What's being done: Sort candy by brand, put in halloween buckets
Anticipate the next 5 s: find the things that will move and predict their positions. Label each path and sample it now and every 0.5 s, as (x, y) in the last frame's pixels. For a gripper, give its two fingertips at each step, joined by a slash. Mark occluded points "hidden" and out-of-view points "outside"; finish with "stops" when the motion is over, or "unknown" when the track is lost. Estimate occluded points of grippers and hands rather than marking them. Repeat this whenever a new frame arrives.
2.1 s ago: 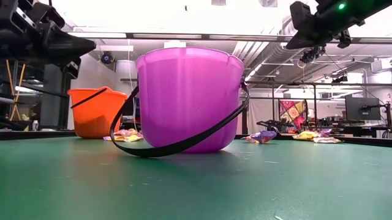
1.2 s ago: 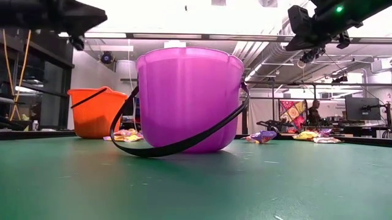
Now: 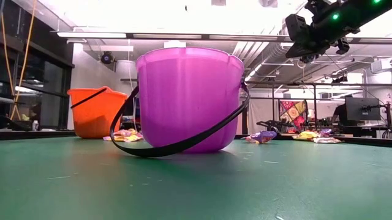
yellow candy packet: hidden (4, 68) (211, 2) (281, 7) hidden hidden hidden hidden hidden hidden hidden
robot's left gripper: outside (2, 86)/outside outside outside outside outside outside outside outside outside outside
robot's right gripper: (286, 56)/(286, 56) (282, 51)/(282, 51) (279, 40)/(279, 40) (282, 32)/(282, 32) (281, 30)/(281, 30) (282, 24)/(282, 24) (279, 20)/(279, 20) (277, 24)/(277, 24) outside outside outside

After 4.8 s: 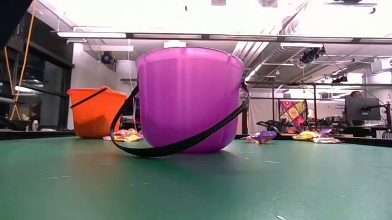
robot's left gripper: outside outside outside outside outside outside outside outside (202, 2)/outside (65, 27)/outside (87, 24)/(76, 4)
robot's right gripper: outside outside outside outside outside outside outside outside outside (304, 14)/(304, 14) (281, 64)/(296, 63)

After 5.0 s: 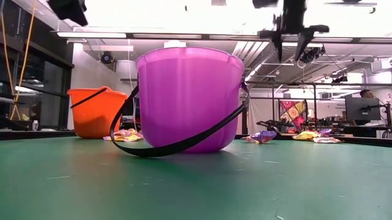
pink bucket: hidden hidden hidden hidden hidden hidden hidden (387, 58) (385, 69) (383, 79) (383, 79)
robot's left gripper: (87, 24)/(76, 4) (111, 41)/(114, 28) (82, 56)/(80, 48) (79, 51)/(78, 42) (79, 51)/(78, 42) (80, 51)/(78, 43) (84, 50)/(82, 42) stops
robot's right gripper: (281, 64)/(296, 63) (286, 105)/(302, 103) (291, 118)/(307, 116) (290, 124)/(306, 122) (285, 117)/(301, 116) (290, 98)/(306, 96) (294, 117)/(312, 121) (294, 122)/(311, 125) (284, 104)/(301, 105) (298, 130)/(316, 137) (303, 131)/(317, 137)

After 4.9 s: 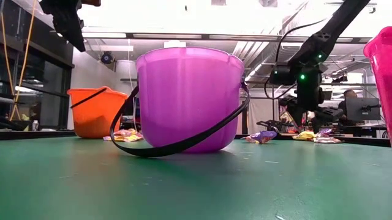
yellow and green candy packet: (306, 136) (303, 137) (300, 138) (297, 139) (296, 139) (296, 139) (296, 135) (295, 130) (295, 126) (282, 99) (264, 66)
robot's left gripper: (84, 50)/(82, 42) (84, 50)/(83, 42) (84, 51)/(83, 42) (84, 51)/(83, 42) (84, 50)/(83, 42) (85, 51)/(83, 43) (85, 51)/(83, 43) (84, 50)/(83, 42) (84, 51)/(83, 42) (85, 51)/(84, 43) (98, 42)/(94, 32)
robot's right gripper: (301, 128)/(316, 135) (304, 138)/(316, 143) (306, 142)/(306, 142) (303, 129)/(303, 129) (286, 132)/(295, 136) (285, 131)/(298, 137) (287, 136)/(297, 143) (293, 141)/(297, 143) (291, 129)/(291, 129) (284, 99)/(284, 99) (265, 59)/(265, 59)

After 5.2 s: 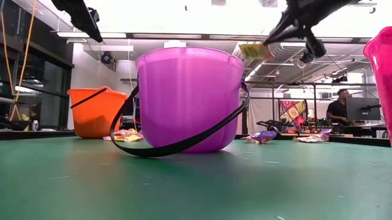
yellow and green candy packet: (256, 51) (274, 12) hidden hidden hidden hidden hidden hidden hidden hidden hidden
robot's left gripper: (101, 40)/(94, 31) (116, 21)/outside outside outside outside outside outside outside outside outside outside
robot's right gripper: (263, 44)/(263, 44) outside outside outside outside outside outside outside outside/(267, 5) outside/(267, 1) outside

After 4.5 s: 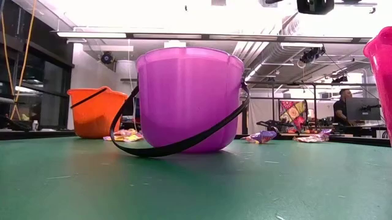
yellow candy packet: (130, 139) (130, 139) (130, 139) (130, 139) (130, 139) (130, 139) (130, 139) (130, 139) (130, 139) (129, 138) (156, 64)
robot's left gripper: outside outside outside outside outside outside (201, 33)/(201, 24) (140, 82)/(143, 77) (134, 117)/(131, 119) (131, 137)/(128, 140) (145, 80)/(145, 80)
robot's right gripper: outside/(267, 1) outside outside outside outside outside outside outside outside outside outside

